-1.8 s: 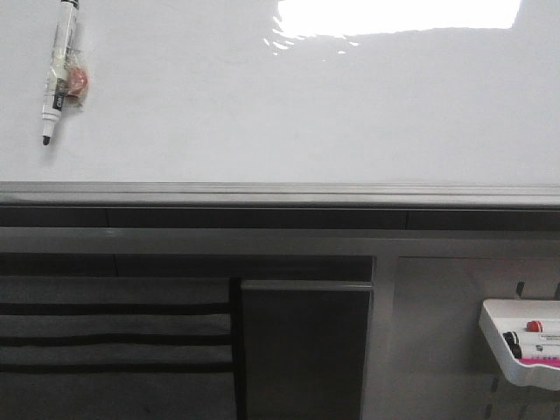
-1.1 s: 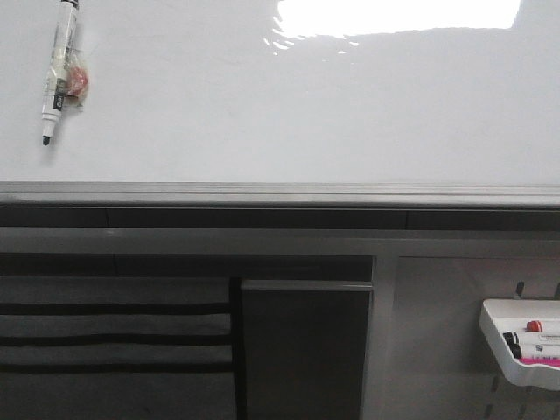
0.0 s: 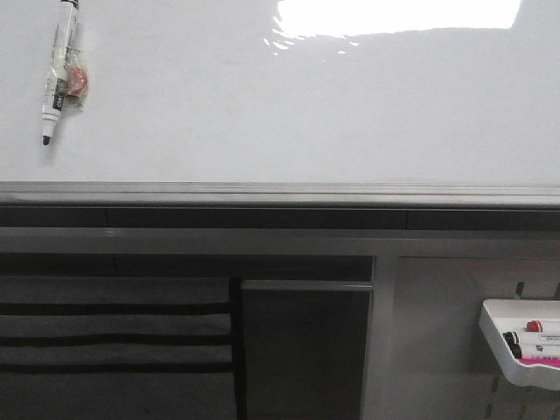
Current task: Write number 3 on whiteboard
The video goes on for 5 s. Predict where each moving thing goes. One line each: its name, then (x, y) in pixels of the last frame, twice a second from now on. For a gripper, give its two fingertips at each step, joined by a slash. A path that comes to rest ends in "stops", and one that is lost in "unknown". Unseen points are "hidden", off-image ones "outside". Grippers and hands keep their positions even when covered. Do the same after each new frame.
black marker with taped red magnet: (64, 70) (64, 70) (64, 70) (64, 70) (64, 70) (64, 70) (65, 70) (72, 72) (130, 80) (195, 75) (238, 72)
left gripper: outside outside outside outside outside outside (76, 118)/(33, 114) (66, 119)/(46, 113) (98, 131)/(82, 118) (143, 137)/(139, 111) (172, 142)/(179, 105)

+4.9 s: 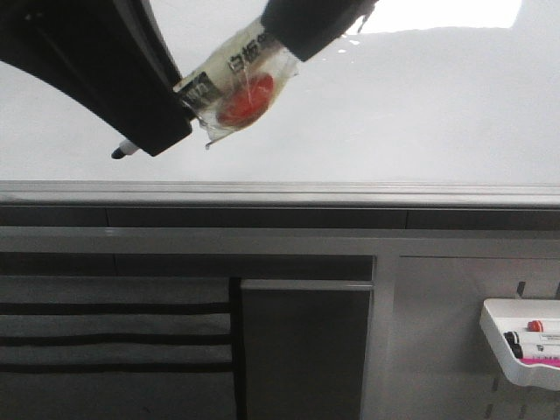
black marker with taped red magnet: (238, 72) (236, 73) (235, 73) (315, 64) (416, 52) (517, 40) (434, 35) (335, 37) (358, 67) (351, 98) (305, 70)
right gripper: (282, 42)/(306, 31) (274, 55)/(295, 41) (266, 67)/(284, 52) outside outside outside outside (342, 29)/(365, 31) (366, 63)/(385, 63) (358, 95)/(379, 94) (320, 71)/(339, 65)

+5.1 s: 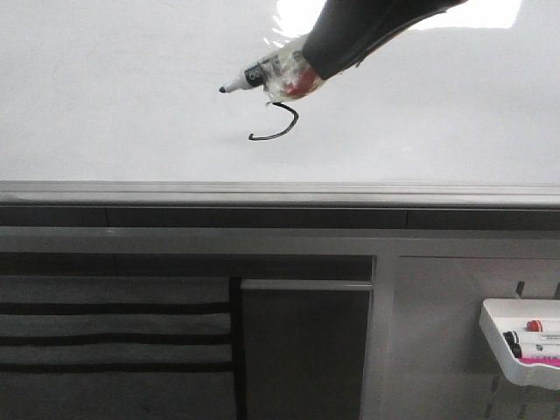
black marker with taped red magnet: (296, 65) (282, 49) (269, 33) (258, 21) (256, 25) (254, 29) (228, 29) (107, 10) (68, 32) (70, 54) (68, 57)
left gripper: outside outside outside (80, 43)/(71, 4) (124, 63)/(118, 24) (167, 82)/(165, 44) (184, 92)/(181, 57) (95, 62)/(74, 46) (66, 83)/(38, 75) (79, 101)/(35, 97) outside
right gripper: (312, 66)/(331, 60) (305, 54)/(324, 43) (299, 41)/(316, 26) (293, 31)/(310, 14) (290, 36)/(306, 17) (287, 40)/(302, 20) (284, 44)/(299, 22) outside outside outside outside

